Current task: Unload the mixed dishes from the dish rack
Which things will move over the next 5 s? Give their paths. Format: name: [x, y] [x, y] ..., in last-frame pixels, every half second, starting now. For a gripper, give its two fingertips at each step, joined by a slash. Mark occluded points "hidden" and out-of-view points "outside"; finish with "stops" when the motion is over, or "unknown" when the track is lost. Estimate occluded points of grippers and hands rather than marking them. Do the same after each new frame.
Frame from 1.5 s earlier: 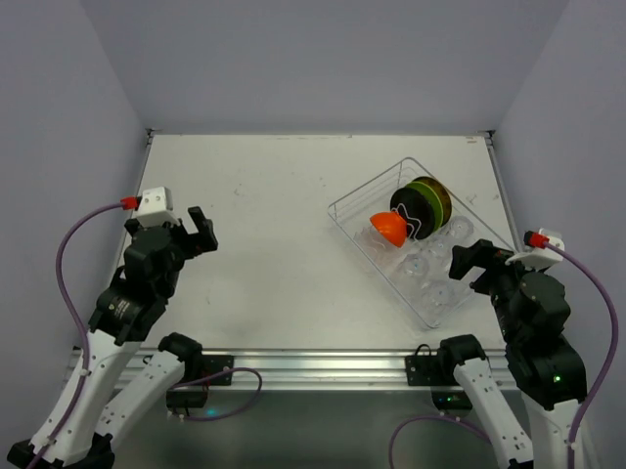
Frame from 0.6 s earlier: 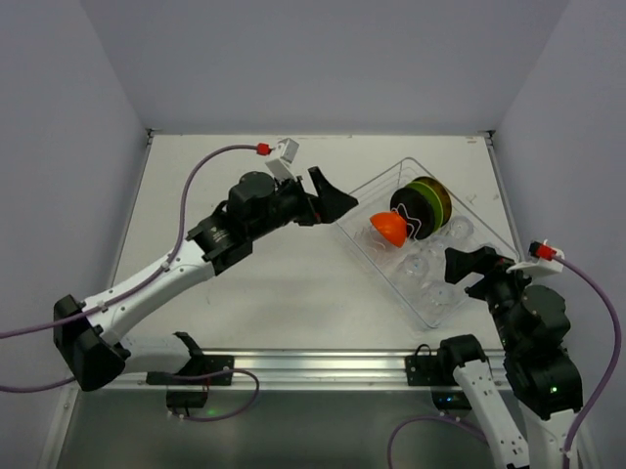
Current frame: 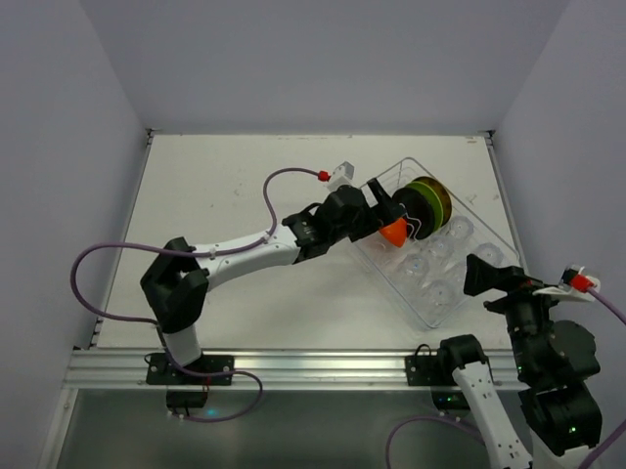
orange bowl: [388, 229] [388, 229] [388, 229] [388, 229] [388, 229] [388, 229] [390, 229] [392, 227] [393, 227] [393, 226] [399, 205]
robot's left gripper: [376, 224]/[403, 210] [379, 230]/[407, 212] [377, 236]/[405, 216] [380, 233]/[404, 214] [385, 230]/[405, 211] [388, 228]/[403, 212] [389, 227]/[401, 215] [392, 226]/[397, 221] [394, 225]/[398, 221] [395, 225]/[399, 222] [409, 200]/[409, 200]
robot's right gripper: [471, 254]/[505, 265] [476, 263]/[513, 271] [469, 265]/[506, 271] [462, 265]/[498, 267] [451, 265]/[487, 265] [445, 264]/[480, 263] [443, 264]/[478, 261] stops

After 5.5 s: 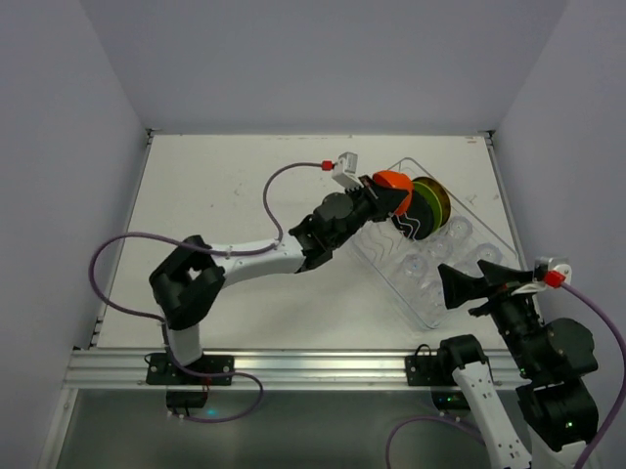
orange bowl: [393, 191] [224, 162] [210, 198] [212, 208] stops
black plate: [411, 214] [411, 214] [411, 214] [411, 214] [411, 214] [411, 214] [411, 214] [411, 214] [411, 214] [412, 213] [413, 198]
robot's left gripper: [406, 190]/[406, 190] [243, 151]/[243, 151] [230, 197]/[230, 197] [223, 211]/[238, 211] [201, 180]/[237, 173] [200, 234]/[233, 227] [190, 238]/[224, 230] stops
robot's right gripper: [442, 264]/[477, 260] [437, 254]/[471, 250] [434, 252]/[467, 248] [432, 253]/[466, 248] [406, 231]/[437, 230] [402, 208]/[433, 206] [407, 204]/[425, 199] [409, 199]/[424, 193] [416, 200]/[423, 197] [420, 199]/[422, 198] [423, 190]/[425, 189]

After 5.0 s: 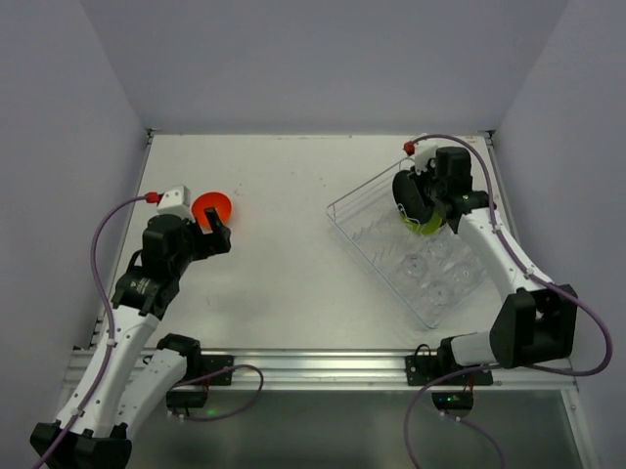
black plate: [413, 197] [418, 181] [386, 202] [369, 217] [362, 220] [358, 221] [342, 212] [284, 211] [280, 220] stops
robot's left gripper: [194, 237]/[228, 231] [203, 232]/[236, 228] [293, 202]/[315, 214] [327, 209]/[346, 221] [333, 208]/[333, 208] [329, 213]/[329, 213] [311, 207]/[311, 207] [257, 215]/[257, 215] [258, 223]/[258, 223] [249, 226]/[267, 215] [215, 194]/[247, 187]
robot's right gripper: [423, 188]/[425, 187] [438, 175]/[440, 174] [412, 204]/[413, 204] [393, 217]/[393, 217] [386, 219]/[387, 219] [380, 221]/[383, 220] [374, 221]/[389, 218] [384, 227]/[404, 223] [388, 234]/[411, 231] [391, 227]/[417, 227] [408, 203]/[442, 207]

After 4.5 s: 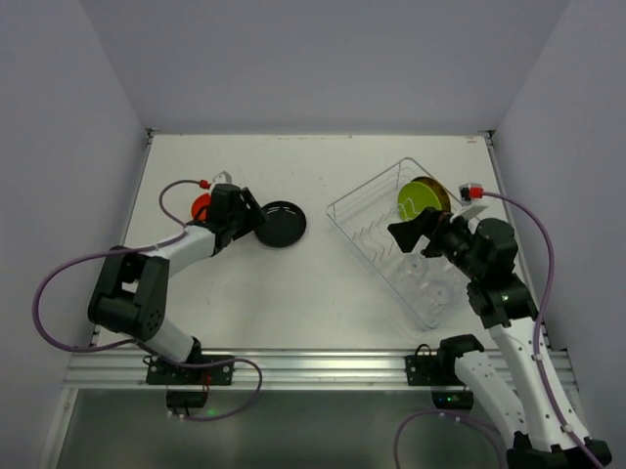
green plate: [420, 208] [420, 208] [420, 208] [420, 208] [420, 206] [425, 191] [380, 195] [357, 222] [350, 222] [311, 204] [270, 197]
robot's left gripper: [249, 226]/[267, 215] [215, 194]/[247, 187] [207, 235]/[241, 234] [208, 236]/[242, 235] [210, 236]/[243, 236] [209, 235]/[243, 236] [296, 209]/[317, 221] [313, 203]/[340, 215] [333, 216]/[333, 216] [275, 190]/[275, 190] [252, 202]/[252, 202]
robot's right gripper: [391, 226]/[417, 227] [408, 203]/[442, 207] [425, 188]/[442, 185] [426, 197]/[436, 193] [427, 202]/[429, 201] [439, 183]/[441, 182] [392, 200]/[394, 200] [373, 225]/[374, 225] [371, 227]/[372, 226] [375, 222]/[393, 221] [387, 230]/[410, 228]

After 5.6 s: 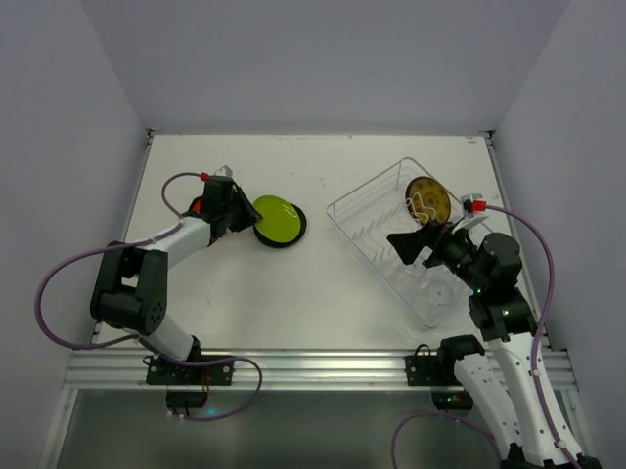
yellow patterned plate: [428, 202] [428, 202] [428, 202] [428, 202] [428, 202] [428, 202] [428, 202] [427, 197] [423, 180] [418, 163] [380, 200]
robot's left gripper: [257, 220]/[261, 217] [253, 227]/[278, 215] [253, 235]/[280, 224] [246, 228]/[275, 218] [220, 218]/[254, 218] [210, 240]/[245, 239] [209, 239]/[244, 238] [208, 238]/[243, 237] [206, 237]/[241, 236] [239, 214]/[268, 218] [315, 201]/[338, 220]
robot's right gripper: [390, 236]/[414, 233] [388, 237]/[413, 233] [393, 229]/[421, 230] [413, 215]/[446, 223] [433, 187]/[468, 189] [435, 184]/[454, 178] [434, 186]/[445, 182] [435, 190]/[439, 189] [439, 182]/[441, 181] [447, 158]/[449, 158] [382, 227]/[382, 227]

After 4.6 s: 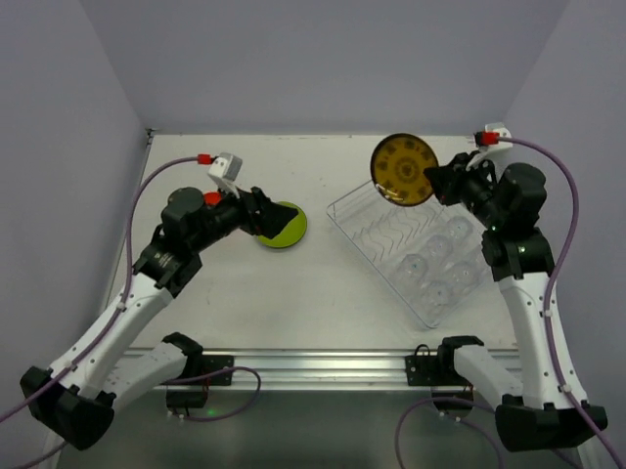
yellow patterned plate: [405, 170] [370, 212] [351, 226] [304, 213] [275, 211] [280, 220] stops
robot's left gripper: [271, 200]/[296, 210] [316, 203]/[338, 220] [332, 214]/[332, 214] [265, 196]/[265, 196] [256, 216]/[256, 216] [261, 220]/[261, 220] [258, 221]/[262, 219] [254, 223]/[265, 216] [251, 230]/[275, 219] [244, 211]/[277, 205] [207, 227]/[243, 226]
robot's right gripper: [427, 170]/[428, 170] [378, 228]/[379, 228] [375, 227]/[375, 227] [384, 226]/[402, 224] [392, 245]/[414, 240] [393, 259]/[415, 251] [393, 260]/[415, 252] [394, 259]/[417, 252] [394, 257]/[417, 250] [406, 242]/[433, 244] [409, 242]/[439, 255]

